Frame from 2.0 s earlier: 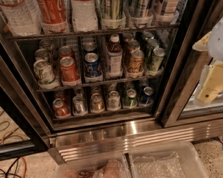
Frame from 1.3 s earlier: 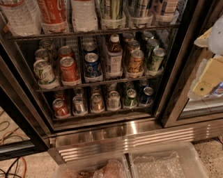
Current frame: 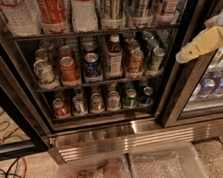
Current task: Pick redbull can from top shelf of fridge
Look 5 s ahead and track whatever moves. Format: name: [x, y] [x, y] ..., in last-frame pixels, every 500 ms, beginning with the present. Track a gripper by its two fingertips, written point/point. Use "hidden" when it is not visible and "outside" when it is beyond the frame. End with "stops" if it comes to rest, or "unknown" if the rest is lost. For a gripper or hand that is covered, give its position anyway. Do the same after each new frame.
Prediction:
robot gripper with yellow fingers: [179, 58]/[206, 24] [169, 58]/[198, 19] [160, 58]/[191, 15] [149, 55]/[184, 11] [136, 50]/[176, 9] [135, 49]/[176, 9] [130, 48]/[172, 15] [125, 42]/[170, 15] [123, 39]/[170, 15] [116, 32]/[164, 10] [111, 19]/[159, 1]

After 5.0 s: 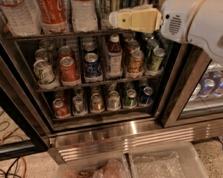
robot gripper with yellow fingers: [111, 19]/[159, 1] [111, 16]/[156, 0] [113, 22]/[153, 1] [115, 26]/[155, 4] [114, 26]/[154, 5] [113, 25]/[152, 4] [112, 22]/[150, 3] [112, 20]/[150, 3] [112, 19]/[150, 3] [113, 17]/[150, 3] [118, 15]/[150, 2]

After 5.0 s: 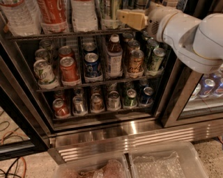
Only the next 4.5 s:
silver and blue Red Bull can: [140, 9] [140, 9] [140, 9] [140, 9] [139, 8] [140, 6] [143, 1] [142, 15] [139, 24] [138, 24]
robot gripper with yellow fingers: [118, 15]/[150, 2] [127, 11]/[149, 4] [130, 10]/[149, 4] [130, 9]/[149, 4] [129, 9]/[149, 3] [130, 7]/[150, 2] [134, 0]/[153, 0] [132, 18]/[153, 11] [128, 33]/[151, 22] [127, 34]/[150, 20]

